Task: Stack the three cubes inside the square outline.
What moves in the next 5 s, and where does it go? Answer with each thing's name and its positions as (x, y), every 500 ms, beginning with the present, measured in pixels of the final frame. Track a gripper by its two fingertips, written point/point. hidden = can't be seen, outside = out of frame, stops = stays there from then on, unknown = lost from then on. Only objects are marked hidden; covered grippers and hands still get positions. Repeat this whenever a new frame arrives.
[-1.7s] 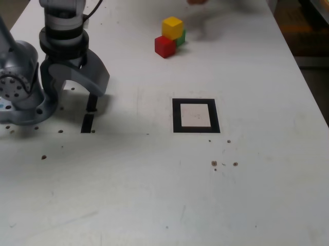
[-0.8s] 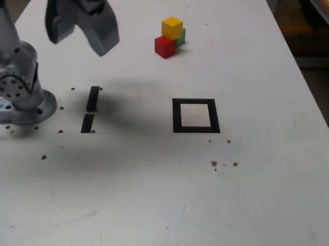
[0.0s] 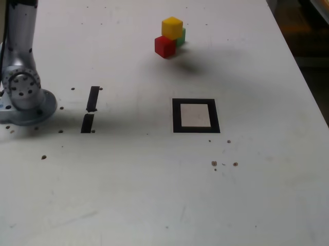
yellow cube: (172, 28) (170, 28) (168, 28) (170, 26) (180, 30) (191, 64) (190, 69) (193, 71) stops
gripper: (194, 4)/outside (182, 31)/(152, 13) (181, 40)/(155, 24) (170, 33)/(159, 27) (187, 32)/(179, 28) (194, 70)/(186, 66) (213, 81)/(178, 63) (187, 38)/(149, 27) (175, 46)/(141, 35) (173, 57)/(149, 48) (161, 53)/(156, 51)

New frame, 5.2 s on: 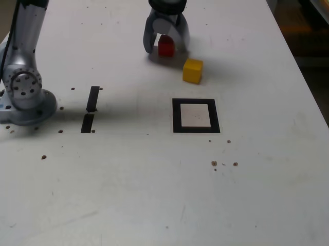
red cube: (167, 46) (160, 45) (153, 29) (184, 80) (191, 101) (193, 108) stops
gripper: (159, 52)/(155, 51) (156, 51)/(152, 50) (149, 36)/(144, 35) (181, 93)/(176, 92) (185, 108)/(180, 107) (208, 119)/(180, 116) (214, 92)/(170, 86) (200, 57)/(161, 44) (209, 81)/(177, 70) (199, 77)/(187, 73) (199, 77)/(187, 74)

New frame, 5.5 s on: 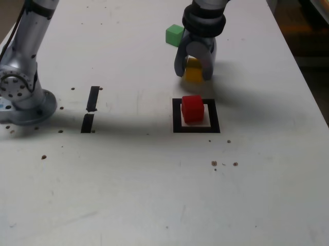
yellow cube: (194, 71) (188, 57) (188, 50) (190, 76) (194, 90) (196, 94) stops
gripper: (198, 77)/(186, 74) (189, 55)/(180, 52) (188, 57)/(181, 57) (188, 86)/(183, 86) (190, 95)/(182, 94) (211, 104)/(183, 100) (225, 86)/(177, 82) (199, 3)/(155, 5) (180, 17)/(145, 10) (182, 36)/(156, 23) (188, 51)/(164, 36)

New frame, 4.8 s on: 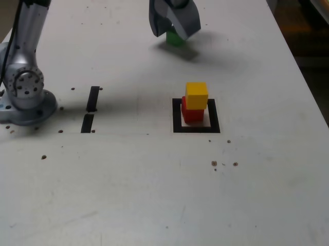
green cube: (176, 36) (175, 36) (171, 31) (177, 17) (194, 32) (190, 60) (194, 71) (195, 77) (196, 78) (198, 81) (198, 81)
gripper: (191, 49)/(166, 34) (185, 46)/(165, 34) (175, 43)/(169, 39) (176, 12)/(172, 11) (190, 44)/(187, 43) (179, 68)/(175, 67) (187, 78)/(182, 77) (188, 85)/(182, 84) (210, 88)/(182, 85) (229, 91)/(185, 86) (205, 51)/(153, 46)

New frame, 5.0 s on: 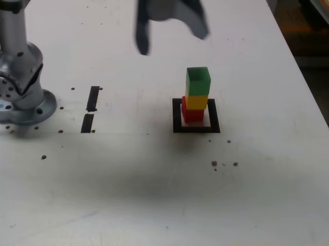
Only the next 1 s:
gripper: (205, 51)/(153, 46) (130, 69)/(81, 57) (116, 93)/(68, 82)

